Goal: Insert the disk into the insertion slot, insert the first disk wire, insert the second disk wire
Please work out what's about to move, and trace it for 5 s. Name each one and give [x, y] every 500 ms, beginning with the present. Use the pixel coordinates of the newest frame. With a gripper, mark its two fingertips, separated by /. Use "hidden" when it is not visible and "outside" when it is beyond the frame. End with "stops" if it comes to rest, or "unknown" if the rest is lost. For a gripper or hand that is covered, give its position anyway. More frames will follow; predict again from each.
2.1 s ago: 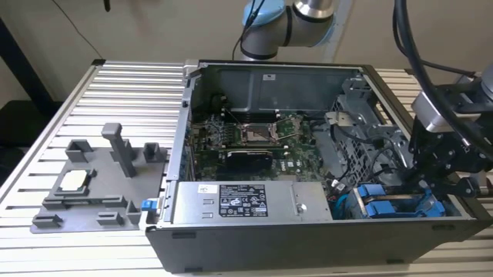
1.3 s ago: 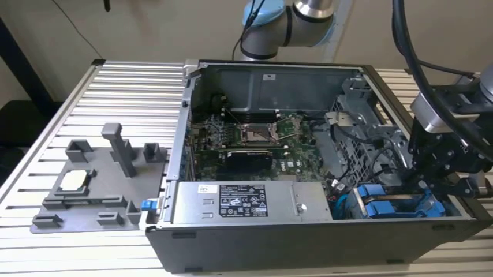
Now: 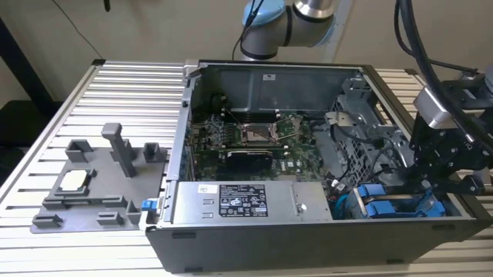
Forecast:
gripper: [407, 178]/[412, 187] [410, 174]/[415, 184] [414, 170]/[419, 179] [418, 165]/[424, 175] [423, 160]/[429, 170] [427, 155]/[433, 165] [428, 154]/[435, 164] [428, 154]/[434, 164] [423, 147]/[429, 157] [420, 142]/[426, 152] [417, 140]/[423, 149]

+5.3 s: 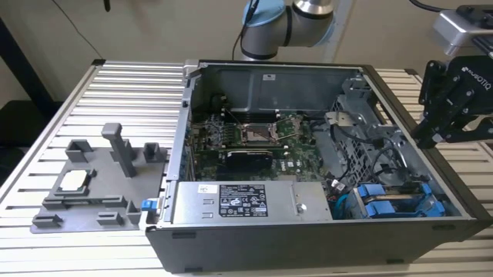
gripper: [415, 139]/[420, 148] [410, 139]/[416, 148] [405, 139]/[410, 148] [398, 139]/[403, 148] [391, 139]/[396, 148] [385, 138]/[390, 147] [382, 138]/[386, 147] [380, 137]/[385, 146] [378, 138]/[384, 147] [374, 140]/[379, 148] [370, 138]/[375, 146]

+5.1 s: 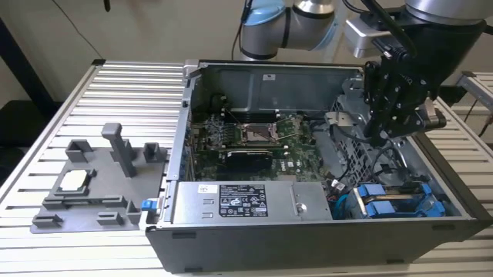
black disk power cable: [354, 138] [354, 138] [354, 137] [354, 135] [354, 135] [354, 135] [355, 135] [358, 137] [361, 140] [365, 142] [368, 145]
gripper: [369, 138]/[375, 146] [368, 140]/[373, 148] [369, 141]/[374, 149] [371, 143]/[373, 147] [371, 144]/[373, 147] [371, 144]/[373, 147] [374, 145]/[376, 148] [379, 148]/[381, 151] [385, 153]/[387, 156] [391, 159]/[393, 162] [397, 166]/[400, 169]

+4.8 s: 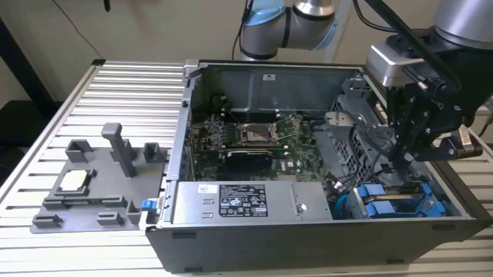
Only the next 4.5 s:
gripper: [395, 163]/[397, 166] [400, 170]/[403, 174] [401, 171]/[404, 175] [398, 166]/[401, 170] [393, 157]/[396, 161] [392, 154]/[394, 157] [392, 154]/[394, 158] [394, 154]/[396, 158] [398, 156]/[400, 160] [401, 160]/[403, 164]

